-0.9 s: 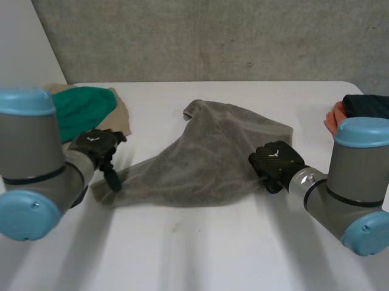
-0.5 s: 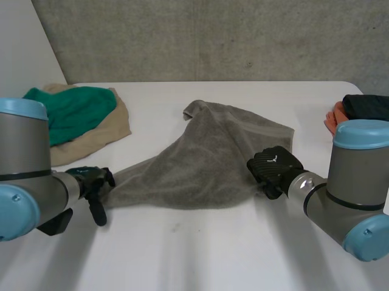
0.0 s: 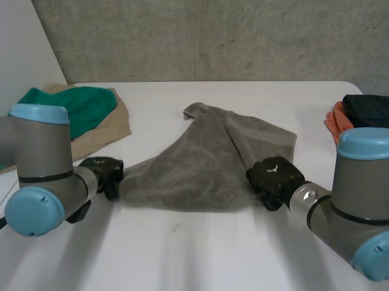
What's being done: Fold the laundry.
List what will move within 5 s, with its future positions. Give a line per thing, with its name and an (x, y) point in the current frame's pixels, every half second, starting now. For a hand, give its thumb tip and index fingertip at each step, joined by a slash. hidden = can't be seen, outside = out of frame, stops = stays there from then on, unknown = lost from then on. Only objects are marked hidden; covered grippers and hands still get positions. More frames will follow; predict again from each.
gray terry towel: (208, 165) (200, 200) (165, 147) (160, 76) (200, 127) (210, 143) (210, 143) (210, 143) (211, 144) (219, 148) (221, 157)
left robot hand: (114, 198)/(120, 181) (100, 91)/(106, 75) (84, 61)/(94, 37) (86, 46)/(91, 32) (114, 141)/(122, 123) (107, 172)/(117, 147) (107, 174)/(115, 153) (116, 173)/(124, 153) (115, 171)/(122, 159) (94, 176)/(107, 159) (101, 176)/(117, 157)
right robot hand: (267, 204)/(255, 189) (244, 210)/(222, 150) (228, 137)/(216, 112) (287, 80)/(278, 65) (299, 155)/(283, 128) (295, 162)/(273, 136) (297, 150)/(282, 135) (315, 154)/(295, 129) (303, 159)/(287, 140) (337, 183)/(326, 171) (345, 209)/(323, 189)

